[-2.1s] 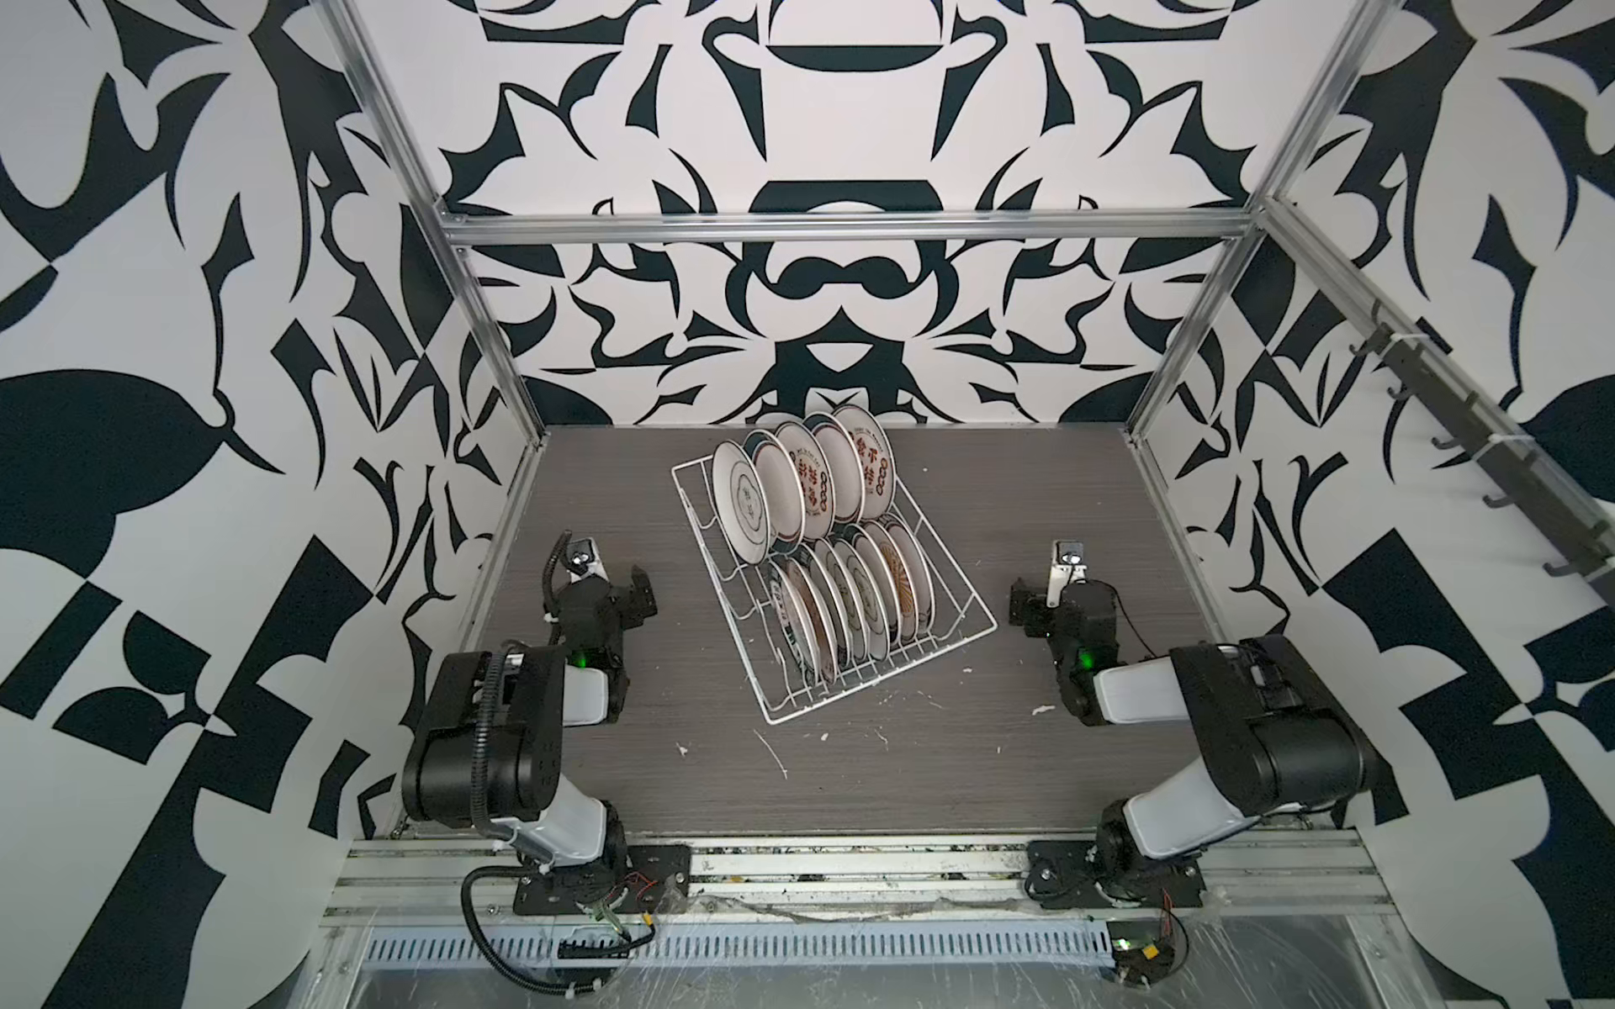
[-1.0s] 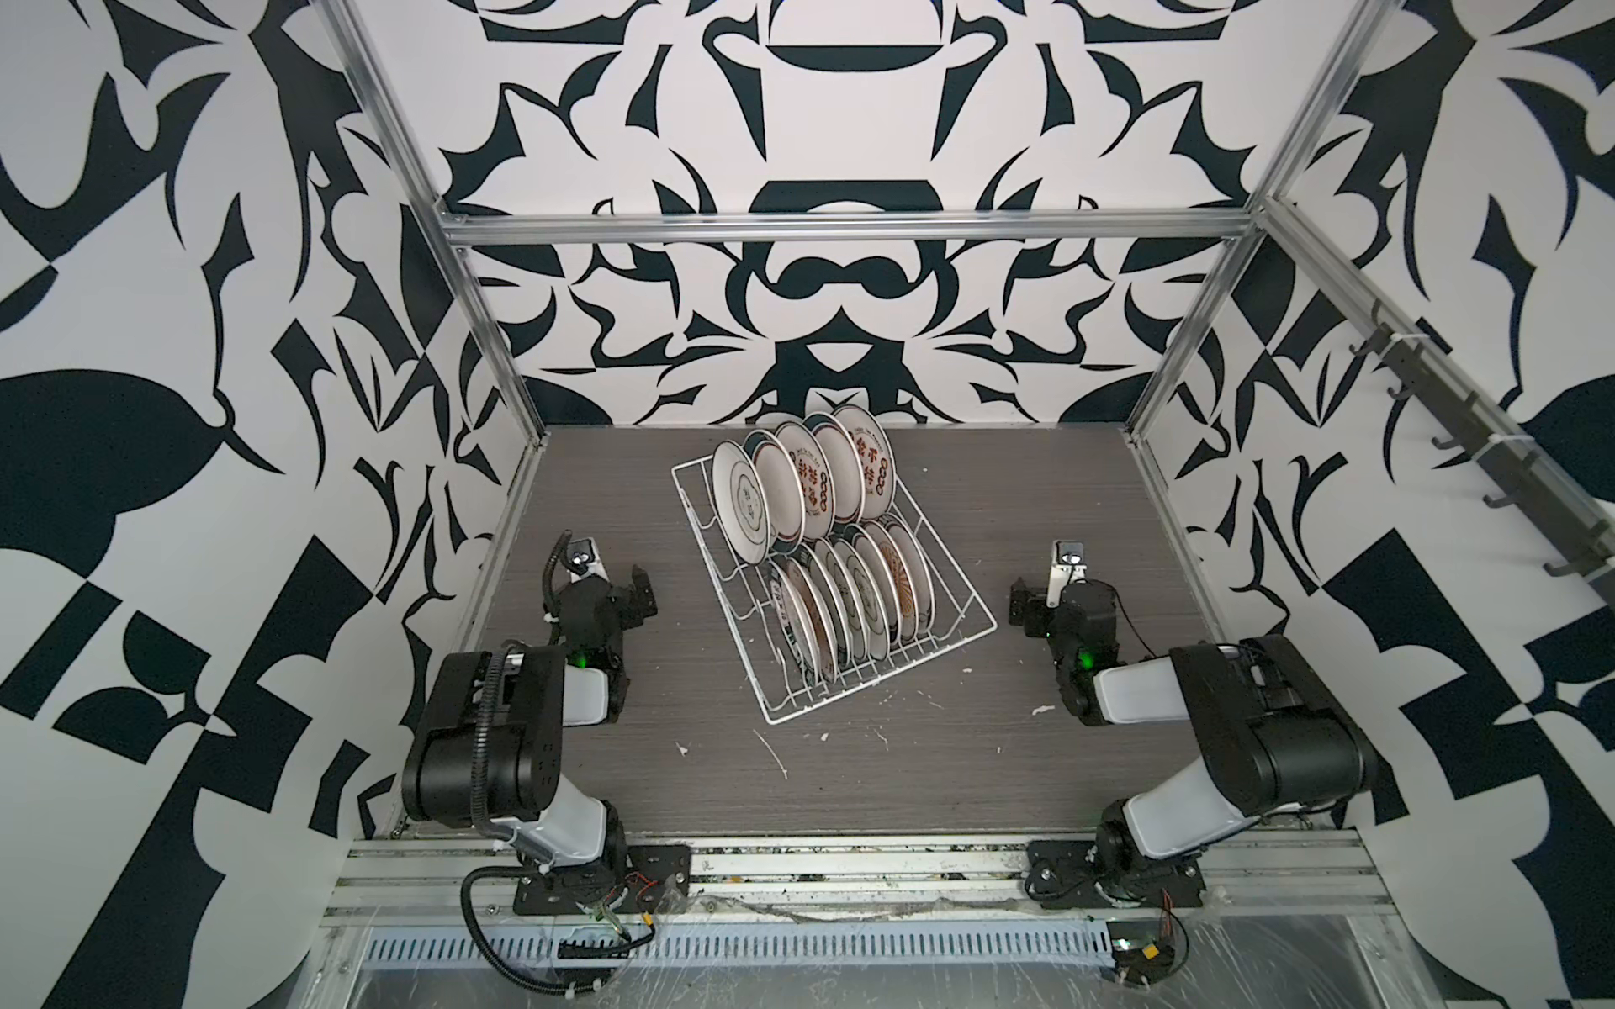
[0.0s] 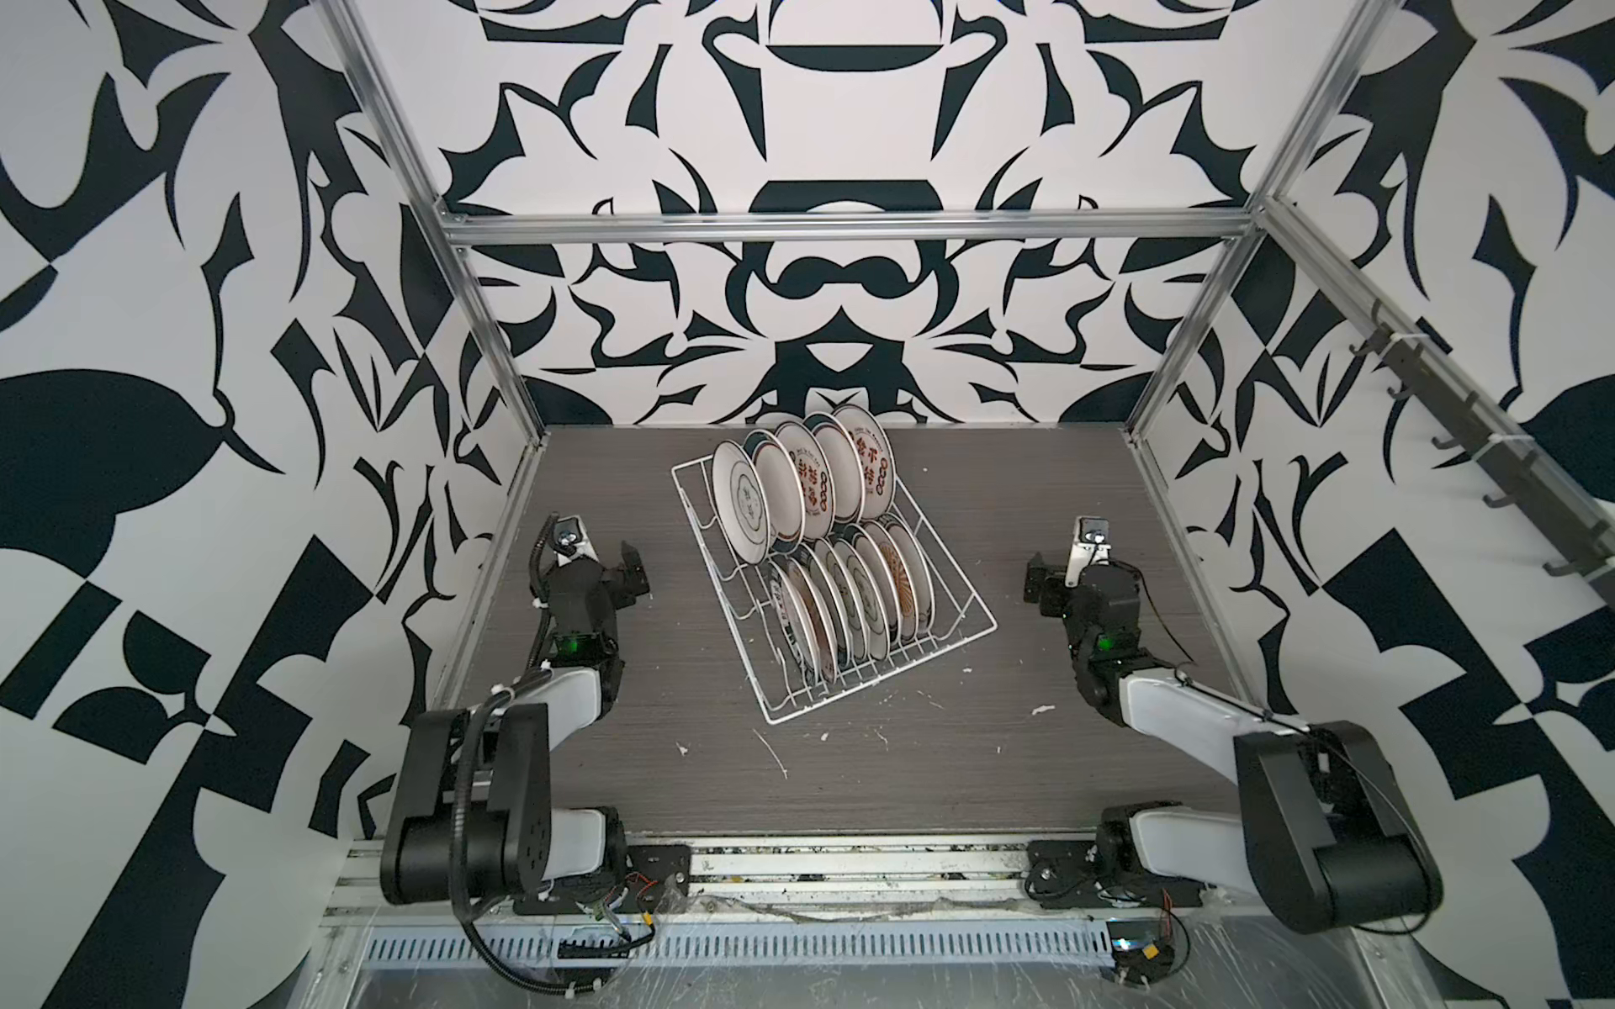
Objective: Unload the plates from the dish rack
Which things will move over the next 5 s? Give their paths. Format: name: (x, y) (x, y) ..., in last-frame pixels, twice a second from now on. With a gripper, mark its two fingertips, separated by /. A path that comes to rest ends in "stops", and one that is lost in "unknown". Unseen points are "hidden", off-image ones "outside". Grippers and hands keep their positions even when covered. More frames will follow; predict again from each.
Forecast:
white wire dish rack: (830, 570) (830, 570) (830, 570) (830, 570) (830, 570) (829, 570) (823, 572) (819, 572) (839, 566) (880, 558) (933, 555)
white plate with thin black pattern: (739, 502) (739, 502) (739, 502) (739, 502) (739, 502) (738, 504) (729, 515) (723, 528) (740, 549) (781, 559) (837, 548)
white plate with green rim: (772, 489) (772, 489) (772, 489) (772, 489) (772, 489) (770, 491) (760, 500) (752, 509) (761, 526) (795, 534) (850, 524)
white plate with red characters: (802, 479) (802, 479) (802, 479) (802, 479) (802, 479) (800, 480) (789, 487) (779, 494) (781, 506) (808, 511) (862, 502)
robot's left gripper: (557, 563)/(622, 544) (551, 544)/(612, 509) (581, 603)/(634, 558) (599, 630)/(648, 583) (610, 636)/(658, 589) (615, 641)/(663, 595) (619, 644)/(668, 599) (620, 634)/(669, 589) (618, 617)/(669, 573) (631, 609)/(684, 568) (663, 593)/(718, 558)
robot's right gripper: (1037, 556)/(1105, 561) (1030, 532)/(1096, 548) (977, 586)/(1040, 602) (976, 621)/(1027, 639) (960, 630)/(991, 643) (962, 628)/(981, 638) (963, 615)/(978, 624) (982, 594)/(994, 600) (1003, 556)/(1012, 559) (1032, 519)/(1036, 520) (1099, 527)/(1102, 528)

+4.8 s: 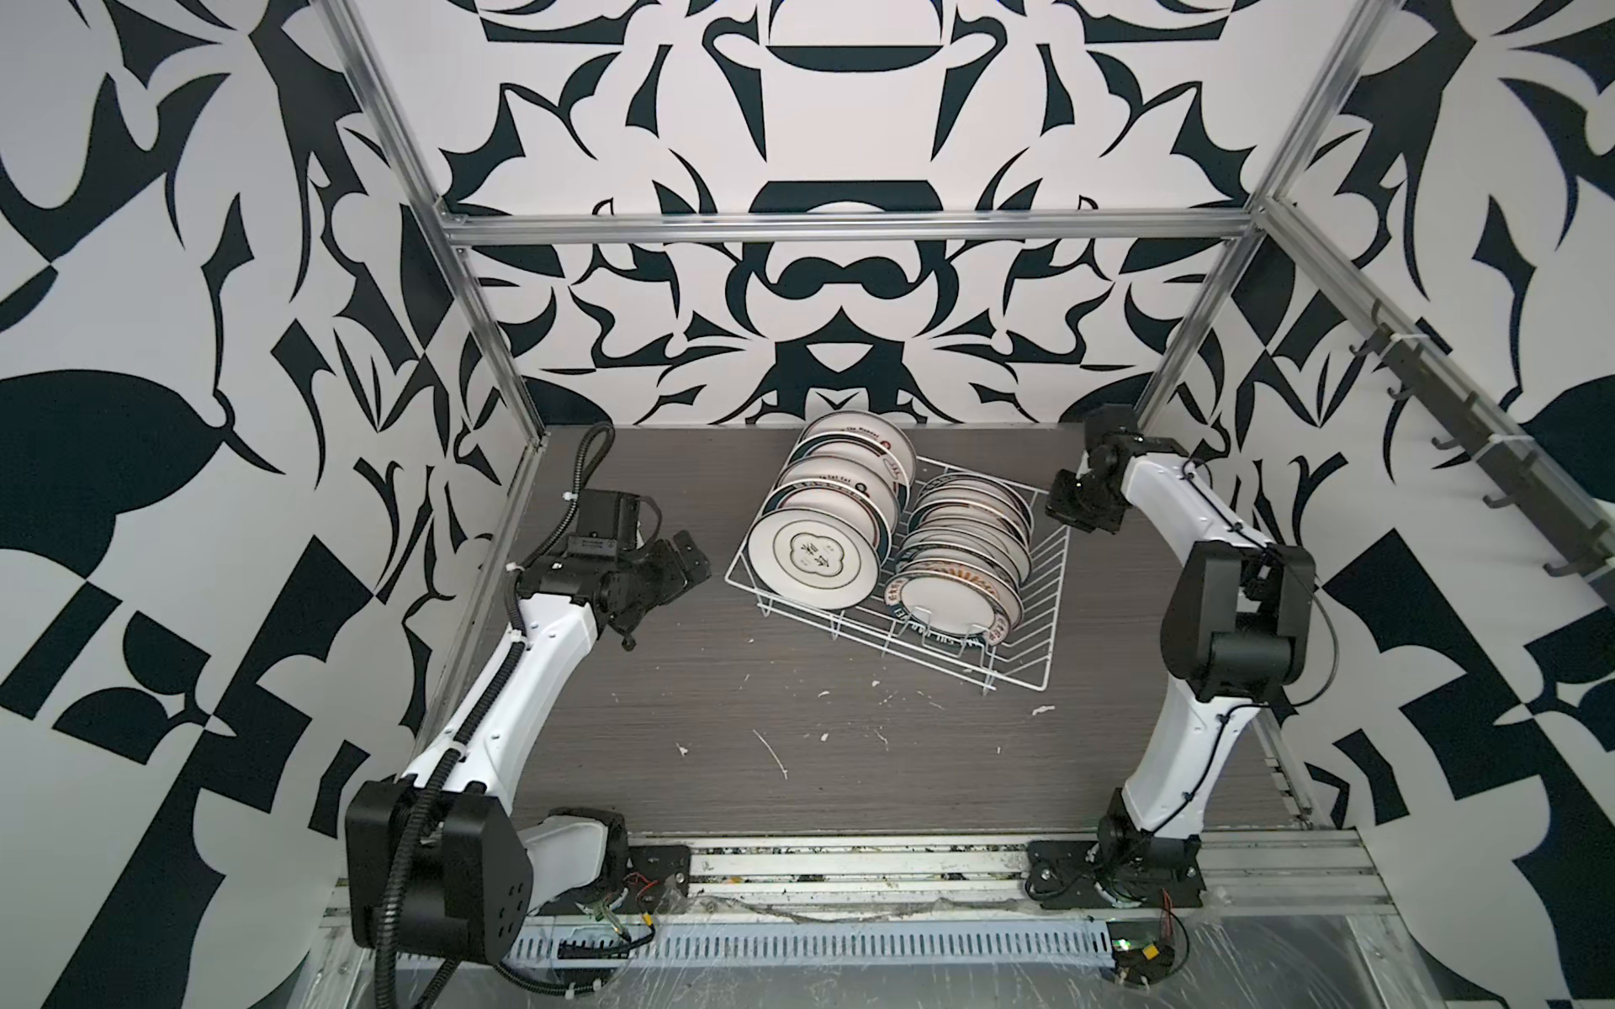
white wire dish rack: (908, 555) (969, 555) stops
white plate with thin black pattern: (813, 557) (873, 535) stops
white plate with green rim: (825, 532) (888, 512) stops
white plate with red characters: (835, 510) (901, 492) stops
robot's left gripper: (651, 599)/(706, 562) (678, 586)/(735, 554) (668, 577)/(726, 544) (648, 571)/(709, 537) (642, 581)/(705, 552) (631, 585)/(695, 555) (631, 598)/(696, 568) (637, 601)/(701, 570) (636, 602)/(700, 569) (617, 604)/(681, 567) (613, 601)/(678, 566)
robot's right gripper: (1065, 520)/(1069, 521) (1134, 532)/(1138, 534) (1137, 533)/(1140, 534) (1122, 545)/(1140, 556) (1121, 550)/(1156, 571) (1123, 536)/(1168, 563) (1034, 532)/(1087, 545) (949, 556)/(999, 543) (898, 530)/(936, 510) (887, 515)/(908, 502) (894, 513)/(899, 509)

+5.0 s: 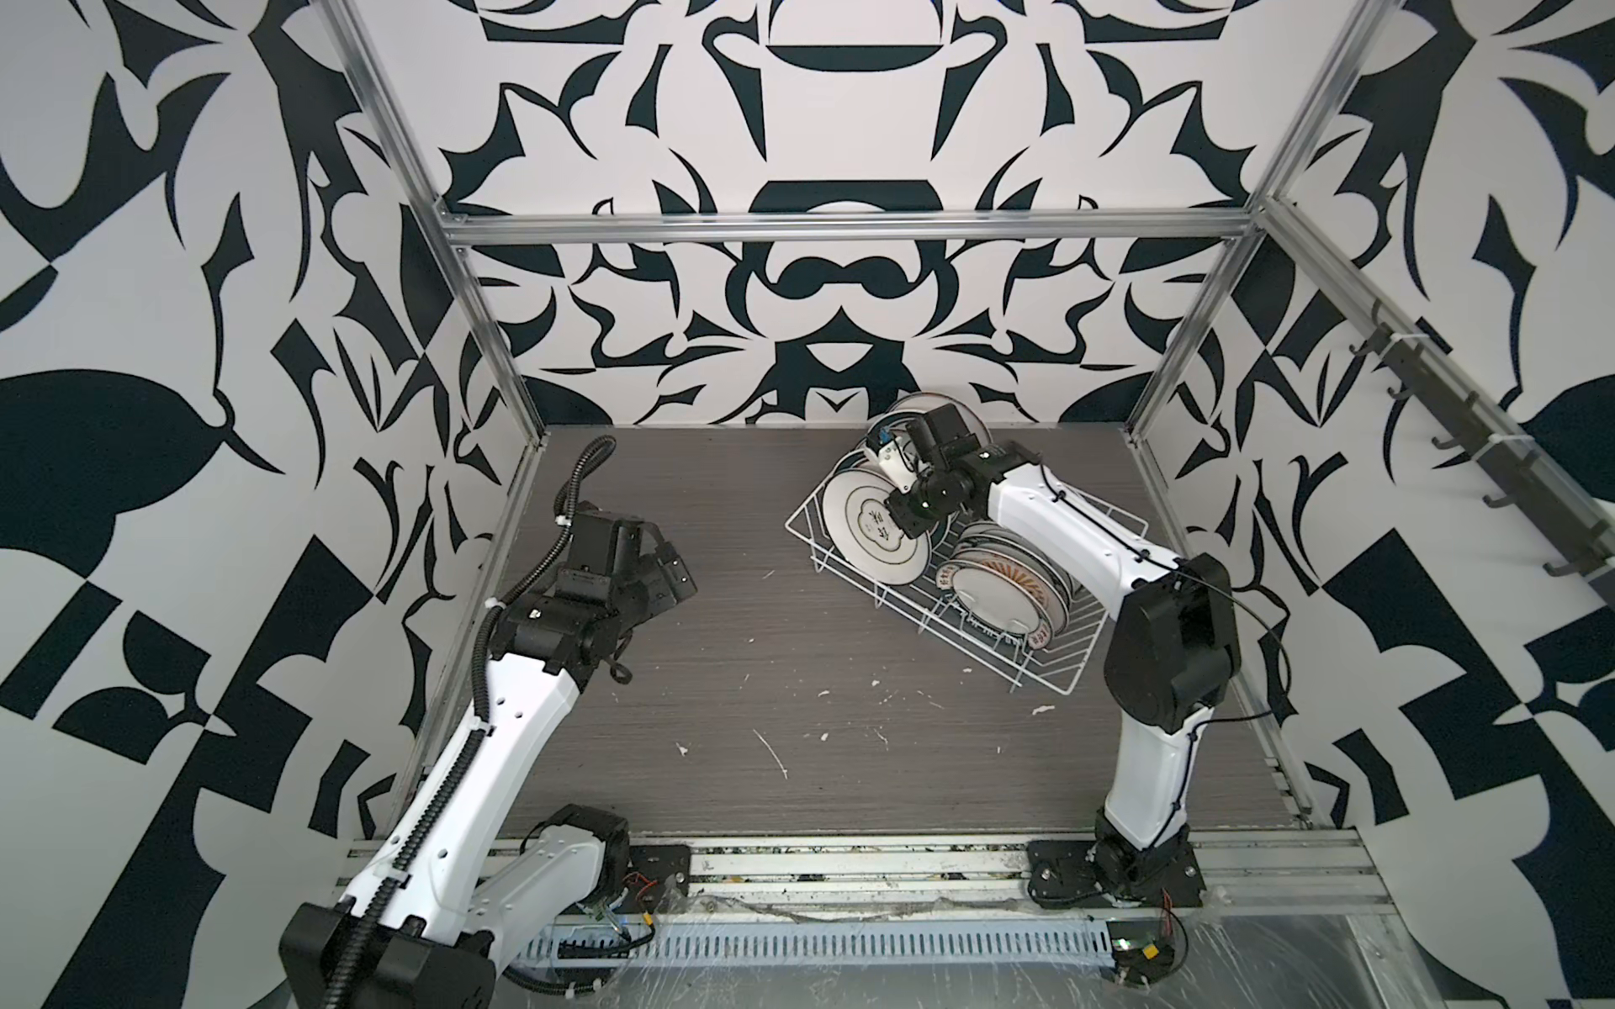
white plate with thin black pattern: (876, 527) (881, 518) (891, 501) (901, 484) (871, 500) (841, 516) (793, 526) (768, 524) (740, 527) (682, 547) (640, 570)
robot's left gripper: (613, 601)/(678, 566) (614, 598)/(680, 565) (608, 597)/(675, 564) (608, 597)/(675, 563) (639, 585)/(701, 553) (687, 573)/(736, 540) (717, 559)/(753, 531) (724, 547)/(732, 539) (711, 542)/(714, 538) (629, 567)/(632, 563) (601, 589)/(604, 584)
robot's right gripper: (894, 513)/(899, 509) (895, 512)/(899, 508) (907, 493)/(911, 489) (926, 471)/(930, 467) (916, 481)/(922, 479) (877, 518)/(881, 520) (821, 530)/(824, 533) (802, 531)/(804, 534) (787, 531)/(800, 544) (840, 496)/(868, 495) (902, 506)/(932, 492)

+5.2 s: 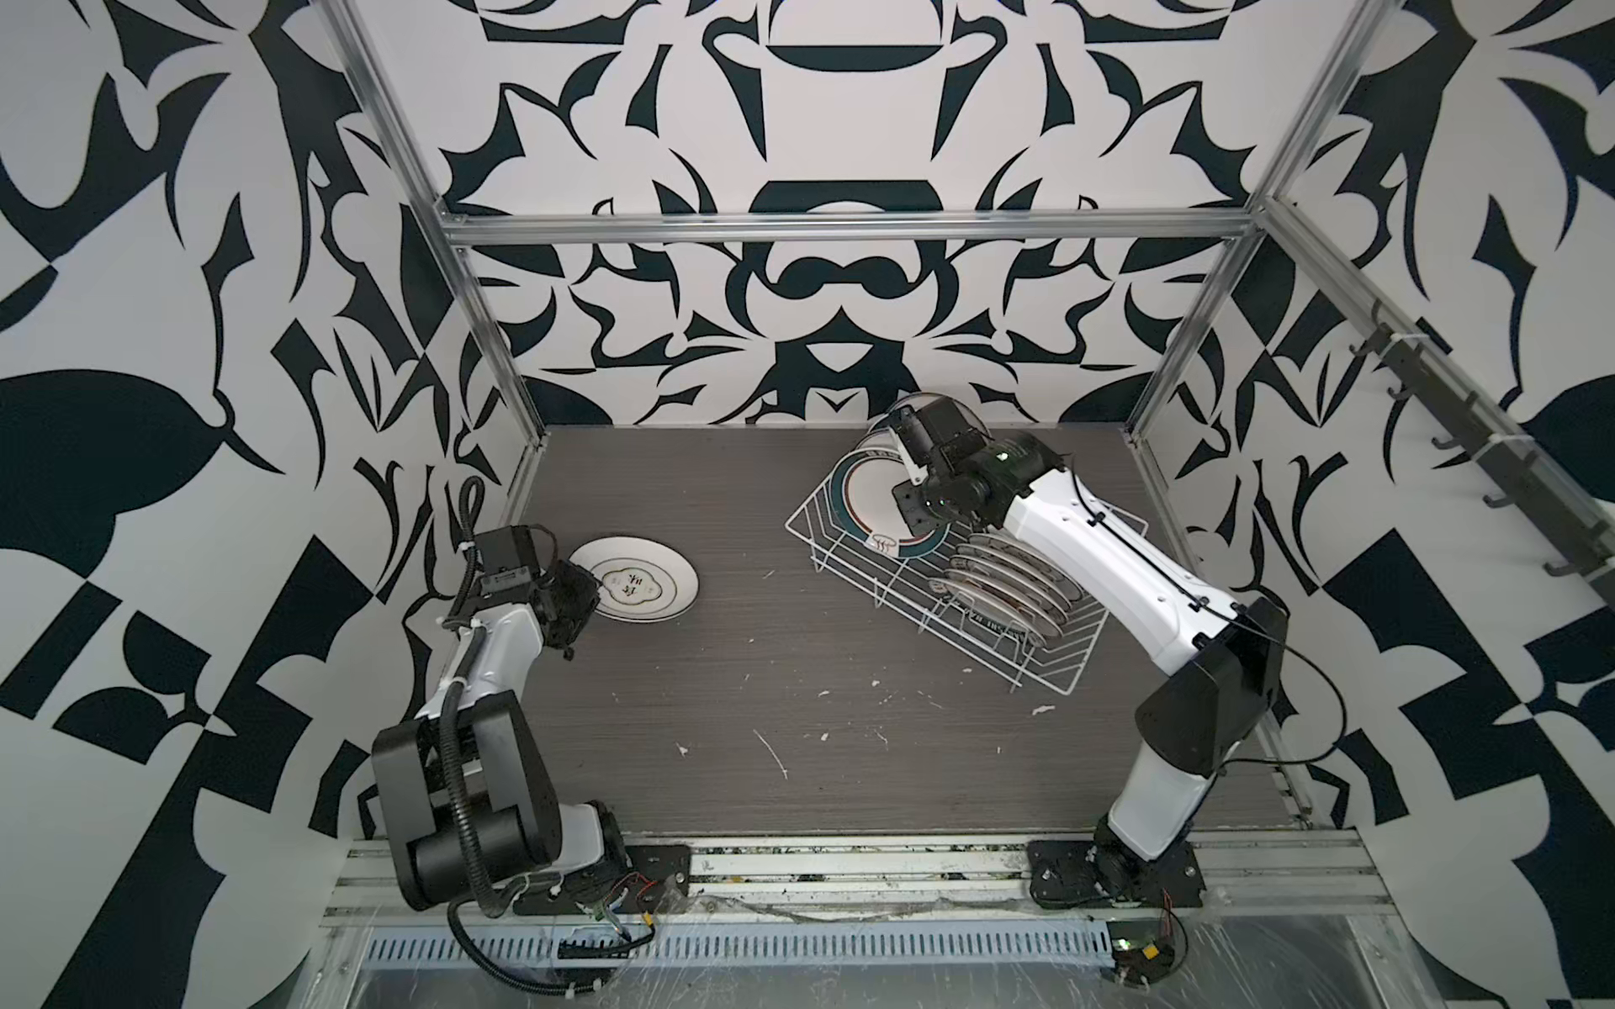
white plate with green rim: (888, 504) (888, 504) (888, 504) (888, 504) (888, 504) (888, 504) (890, 500) (871, 503) (847, 507) (822, 511) (791, 518)
robot's left gripper: (592, 597)/(595, 592) (591, 595)/(594, 589) (587, 616)/(600, 594) (579, 628)/(599, 591) (569, 613)/(591, 570) (566, 628)/(594, 565) (563, 633)/(594, 570) (568, 637)/(599, 575) (583, 613)/(614, 556) (648, 576)/(682, 534) (679, 569)/(706, 532)
robot's right gripper: (909, 507)/(940, 493) (921, 515)/(954, 500) (919, 519)/(955, 502) (913, 496)/(948, 480) (904, 492)/(935, 477) (906, 490)/(921, 482) (913, 491)/(917, 488) (926, 470)/(930, 467) (930, 463)/(934, 461) (870, 516)/(873, 518) (797, 548)/(799, 550)

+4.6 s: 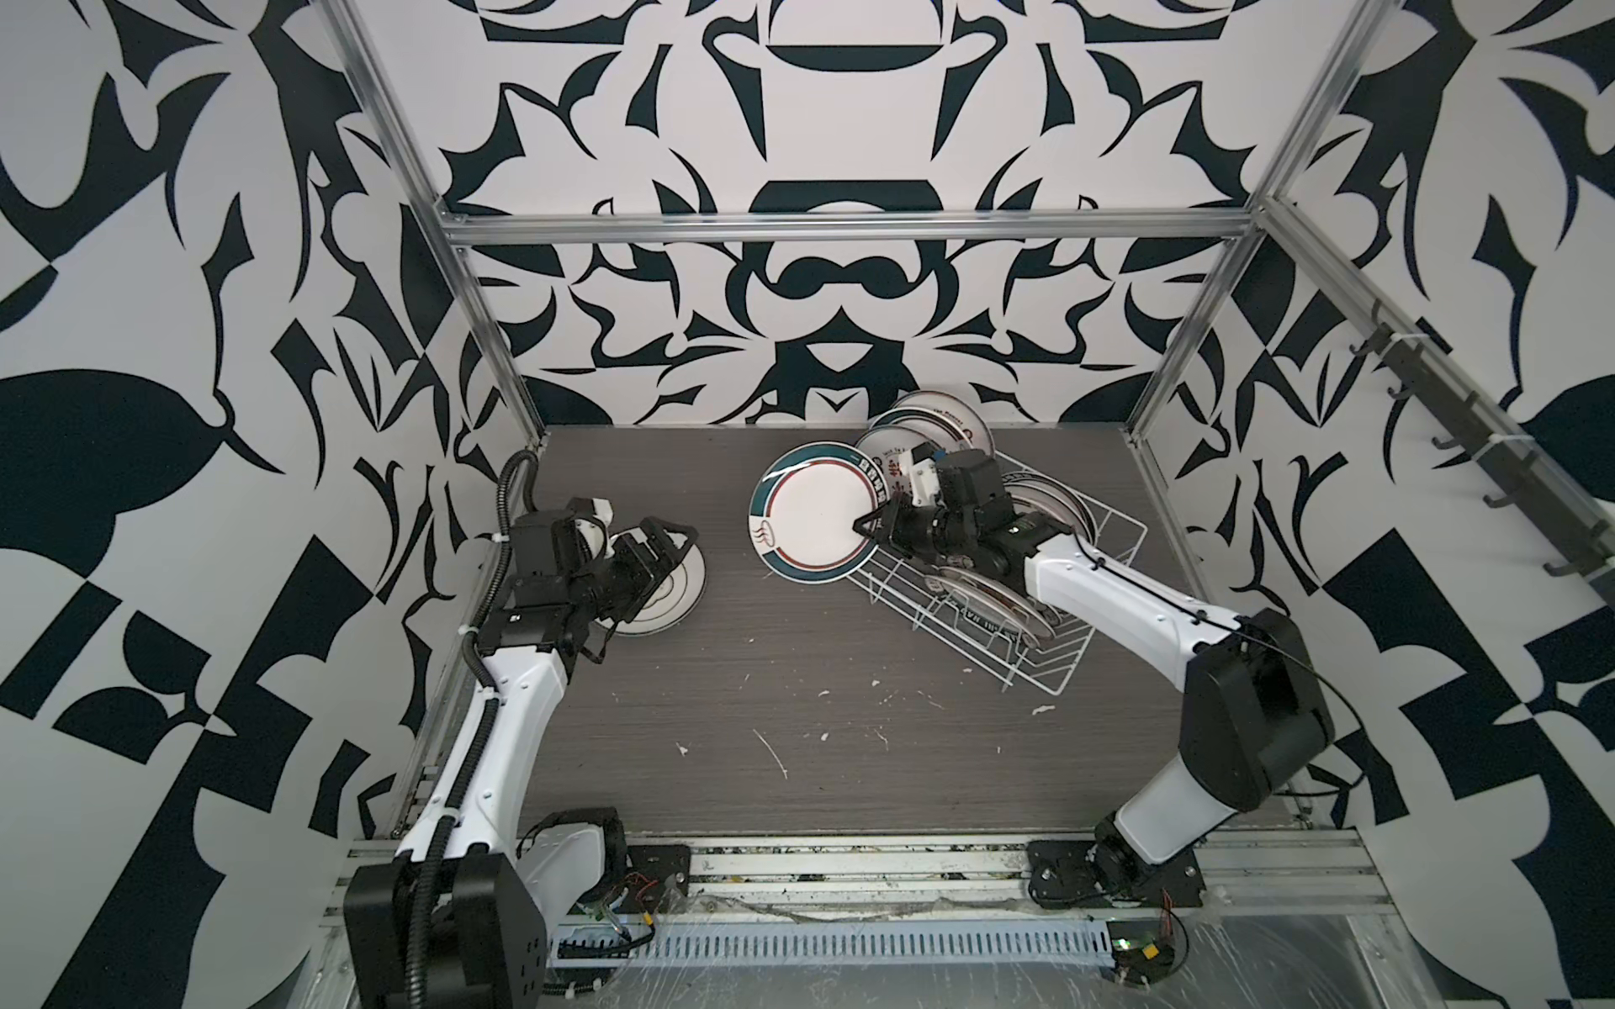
white plate with green rim: (818, 512) (785, 520) (752, 528) (730, 535) (701, 544) (651, 559) (626, 583) (626, 583) (634, 580) stops
robot's left gripper: (660, 574)/(694, 533) (683, 570)/(707, 536) (694, 562)/(700, 552) (696, 563)/(698, 559) (666, 569)/(669, 565) (602, 585)/(605, 580) (595, 608)/(598, 603) (594, 609)/(599, 598) (593, 631)/(607, 604) (592, 637)/(609, 603) (571, 630)/(598, 580)
robot's right gripper: (857, 524)/(860, 525) (785, 554)/(788, 557) (767, 547)/(769, 549) (763, 552)/(769, 559) (782, 537)/(803, 546) (851, 515)/(885, 518) (878, 513)/(937, 514) (894, 509)/(954, 511) (912, 500)/(974, 506) (914, 503)/(976, 508) (929, 500)/(997, 492)

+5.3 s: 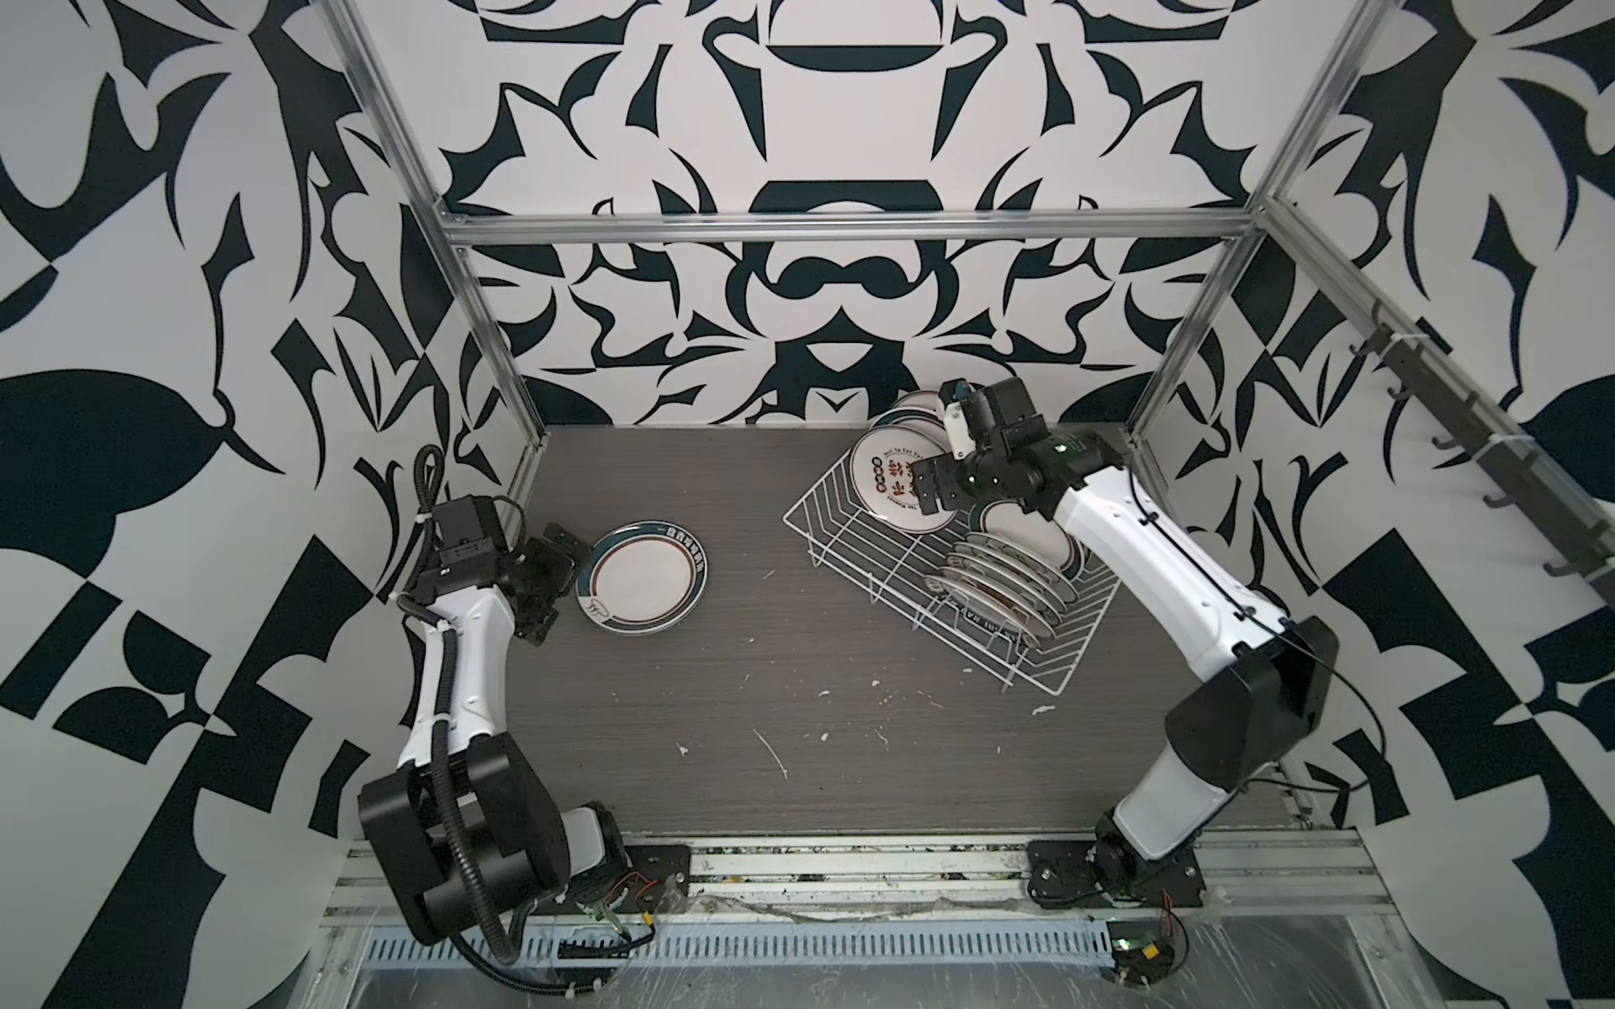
white plate with red characters: (906, 479) (906, 479) (906, 479) (906, 479) (906, 479) (910, 469) (911, 446) (865, 474) (801, 511) (737, 547) (722, 537)
robot's left gripper: (554, 609)/(588, 549) (565, 614)/(599, 554) (603, 605)/(640, 551) (634, 590)/(682, 546) (616, 581)/(668, 541) (602, 580)/(658, 539) (607, 585)/(662, 543) (622, 588)/(673, 544) (637, 577)/(684, 536) (661, 578)/(699, 537) (679, 565)/(691, 552)
robot's right gripper: (917, 485)/(980, 469) (910, 480)/(966, 460) (908, 478)/(950, 463) (918, 472)/(942, 462) (924, 468)/(933, 464) (937, 464)/(940, 462) (944, 442)/(948, 440) (908, 468)/(911, 468) (816, 533)/(820, 534) (776, 559)/(779, 561) (758, 555)/(760, 557)

